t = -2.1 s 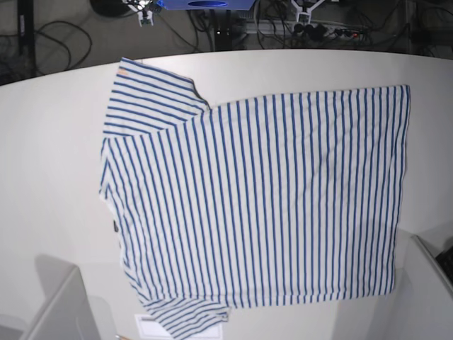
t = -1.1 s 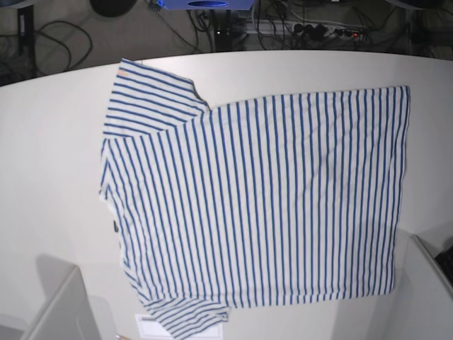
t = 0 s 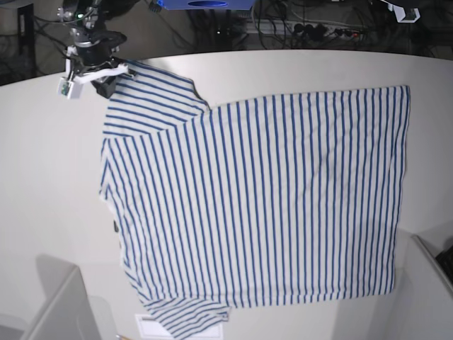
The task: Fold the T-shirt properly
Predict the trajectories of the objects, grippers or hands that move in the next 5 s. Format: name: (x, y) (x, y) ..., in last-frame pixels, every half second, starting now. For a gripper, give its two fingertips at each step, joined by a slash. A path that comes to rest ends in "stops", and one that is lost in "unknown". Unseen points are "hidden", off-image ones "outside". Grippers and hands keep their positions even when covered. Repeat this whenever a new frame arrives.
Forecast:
blue and white striped T-shirt: (249, 197) (249, 197) (249, 197) (249, 197) (249, 197) (249, 197) (249, 197) (250, 196) (254, 189) (258, 183) (260, 182)
robot's left gripper: (385, 41)/(385, 41) (404, 48)/(391, 49) (422, 52)/(393, 64) (452, 60)/(428, 74) (430, 72)/(406, 86) (416, 88)/(395, 103) (403, 99)/(389, 109) (394, 99)/(393, 100) (402, 87)/(401, 88) (403, 77)/(401, 77) (401, 98)/(399, 98)
robot's right gripper: (104, 99)/(104, 99) (116, 120)/(108, 109) (94, 112)/(87, 98) (119, 111)/(113, 99) (117, 100)/(117, 99) (116, 100)/(116, 100) (116, 100)/(116, 100) (116, 99)/(116, 99) (118, 90)/(118, 90) (122, 91)/(122, 91) (122, 120)/(122, 120)

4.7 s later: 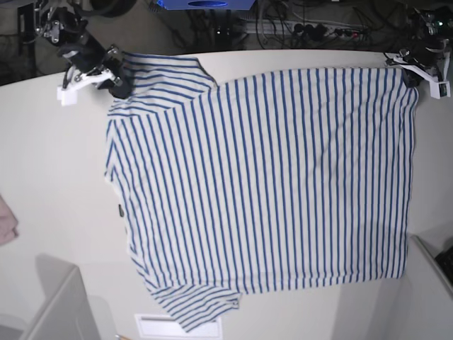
blue and white striped T-shirt: (259, 180) (260, 183) (261, 188) (263, 198) (265, 207) (266, 213) (264, 217) stops
robot's left gripper: (408, 86)/(406, 86) (403, 103)/(401, 103) (408, 125)/(406, 125) (411, 141)/(409, 141) (409, 153)/(408, 153) (416, 154)/(414, 155) (409, 157)/(407, 157) (402, 164)/(401, 164) (399, 171)/(397, 171) (414, 182)/(395, 187) (448, 143)/(420, 161)
robot's right gripper: (121, 100)/(121, 100) (122, 124)/(122, 123) (120, 145)/(119, 145) (123, 174)/(123, 174) (121, 191)/(120, 191) (123, 209)/(123, 208) (119, 214)/(119, 213) (118, 218)/(118, 217) (118, 217)/(118, 217) (120, 224)/(115, 213) (104, 188)/(99, 176)

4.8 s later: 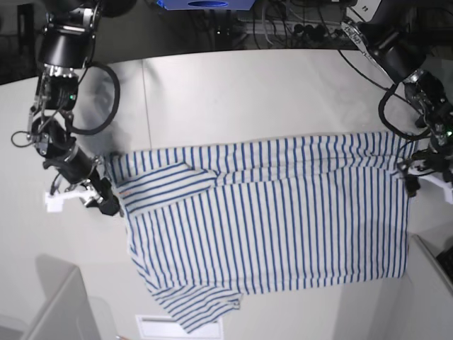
blue and white striped T-shirt: (264, 219) (264, 219) (264, 219) (264, 219) (264, 219) (265, 218) (265, 225) (265, 237) (263, 209) (256, 188) (247, 176)
robot's left gripper: (442, 181)/(409, 194) (436, 111)/(411, 130) (427, 115)/(405, 136) (414, 138)/(396, 157) (408, 138)/(401, 146) (407, 137)/(404, 140) (408, 135)/(407, 136) (429, 174)/(428, 175) (422, 136)/(421, 137) (408, 116)/(407, 116) (403, 95)/(402, 95)
robot's right gripper: (110, 217)/(103, 206) (108, 153)/(104, 140) (109, 162)/(105, 145) (107, 172)/(103, 154) (107, 172)/(103, 155) (114, 174)/(109, 157) (114, 167)/(114, 165) (97, 204)/(97, 202) (108, 175)/(107, 173) (94, 140)/(93, 138) (82, 118)/(82, 116)

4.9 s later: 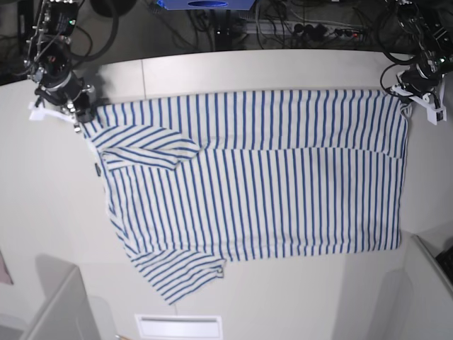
blue and white striped T-shirt: (247, 179) (248, 165) (249, 152) (249, 149) (250, 146) stops
robot's left gripper: (403, 100)/(402, 101) (405, 84)/(404, 85) (412, 71)/(411, 72) (410, 65)/(409, 66) (413, 65)/(407, 67) outside/(434, 85) (438, 141)/(414, 150) (443, 146)/(418, 154) (442, 144)/(417, 152) (442, 144)/(417, 152) (437, 148)/(413, 157)
robot's right gripper: (83, 122)/(82, 120) (83, 102)/(83, 100) (80, 94)/(79, 92) (81, 86)/(81, 84) (85, 84)/(84, 80) (68, 121)/(62, 104) (95, 200)/(86, 184) (102, 242)/(90, 229) (136, 247)/(120, 236) (134, 241)/(123, 235) (131, 237)/(130, 236)

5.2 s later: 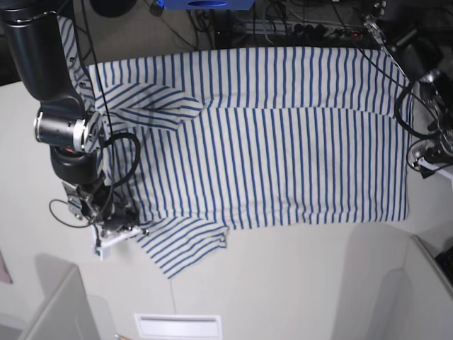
blue and white striped T-shirt: (250, 143) (250, 143) (250, 143) (250, 143) (250, 143) (250, 143) (250, 143) (250, 144) (251, 143) (252, 140) (250, 130)
robot's left gripper: (442, 162)/(420, 172) (427, 212)/(406, 221) (404, 216)/(383, 225) (407, 212)/(386, 223) (420, 211)/(399, 222) (409, 211)/(387, 219) (396, 217)/(394, 217) (397, 222)/(395, 222) (411, 217)/(410, 217) (412, 209)/(411, 210) (416, 196)/(415, 197)
robot's right gripper: (132, 237)/(131, 236) (141, 239)/(140, 239) (139, 240)/(139, 239) (138, 239)/(137, 239) (138, 239)/(138, 239) (142, 238)/(141, 238) (136, 244)/(135, 243) (127, 236)/(126, 235) (118, 235)/(117, 235) (115, 219)/(115, 219) (115, 204)/(114, 204)

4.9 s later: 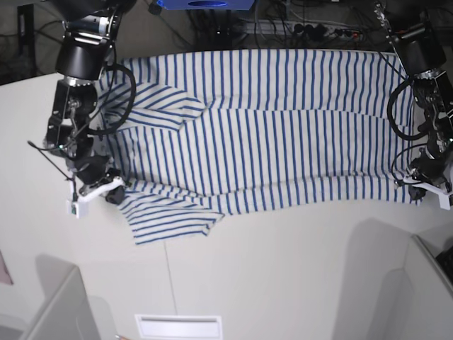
blue and white striped T-shirt: (250, 132) (251, 120) (249, 116) (246, 112) (244, 108) (244, 108) (244, 108) (244, 108) (247, 106) stops
robot's left gripper: (414, 197)/(413, 198) (420, 186)/(418, 186) (419, 149)/(418, 149) (418, 126)/(417, 126) stops
robot's right gripper: (116, 206)/(115, 206) (101, 201)/(100, 201) (102, 170)/(101, 170) (100, 161)/(99, 161) (103, 168)/(91, 166) (141, 205)/(122, 202) (143, 201)/(137, 200) (133, 207)/(132, 207) (122, 158)/(120, 158) (126, 118)/(125, 118) (129, 92)/(128, 92)

